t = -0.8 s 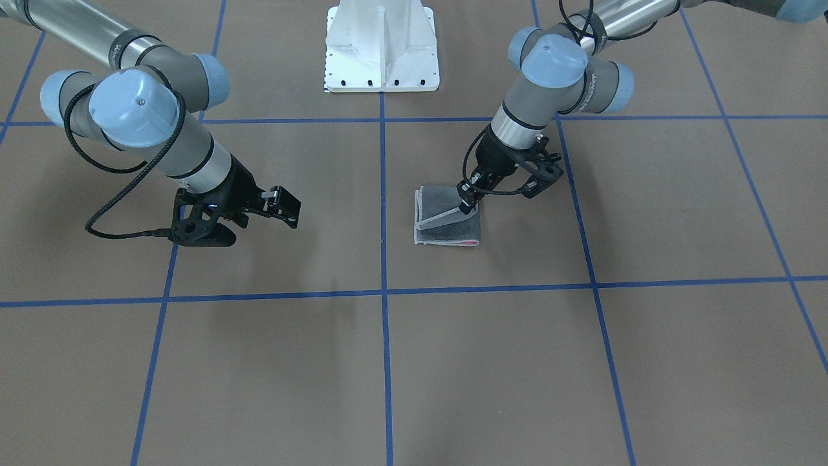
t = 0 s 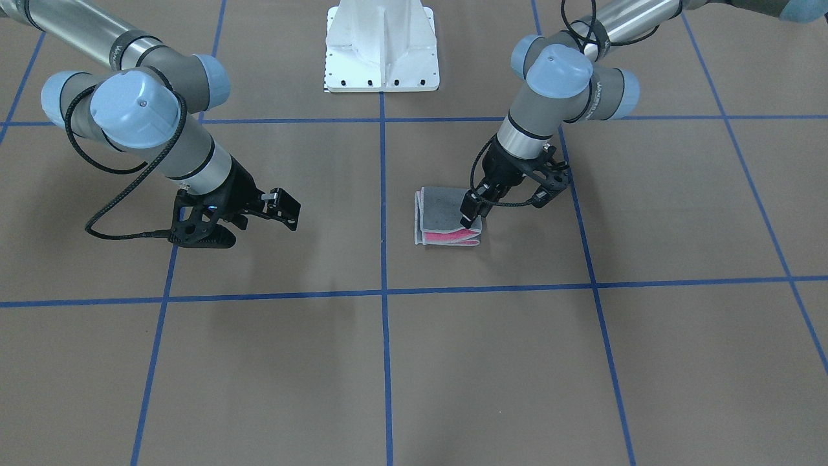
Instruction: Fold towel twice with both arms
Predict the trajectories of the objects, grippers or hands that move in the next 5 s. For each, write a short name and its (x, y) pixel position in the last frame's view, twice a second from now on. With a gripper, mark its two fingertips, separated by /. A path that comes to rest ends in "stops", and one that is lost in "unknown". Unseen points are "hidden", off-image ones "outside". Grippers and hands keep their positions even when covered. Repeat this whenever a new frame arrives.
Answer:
robot's left gripper: (479, 217)/(465, 226) (491, 215)/(465, 233) (469, 208)/(443, 227) (456, 222)/(429, 242) (463, 231)/(435, 251) (473, 240)/(445, 261) (487, 251)/(459, 272) (533, 272)/(502, 293) (647, 285)/(598, 301) (794, 282)/(732, 286) outside
robot's right gripper: (295, 228)/(249, 227) (295, 227)/(249, 227) (295, 227)/(249, 227) (295, 228)/(249, 227) (295, 228)/(249, 227) (295, 228)/(249, 228) (289, 232)/(242, 232) (247, 255)/(197, 255) (133, 283)/(68, 286) outside outside

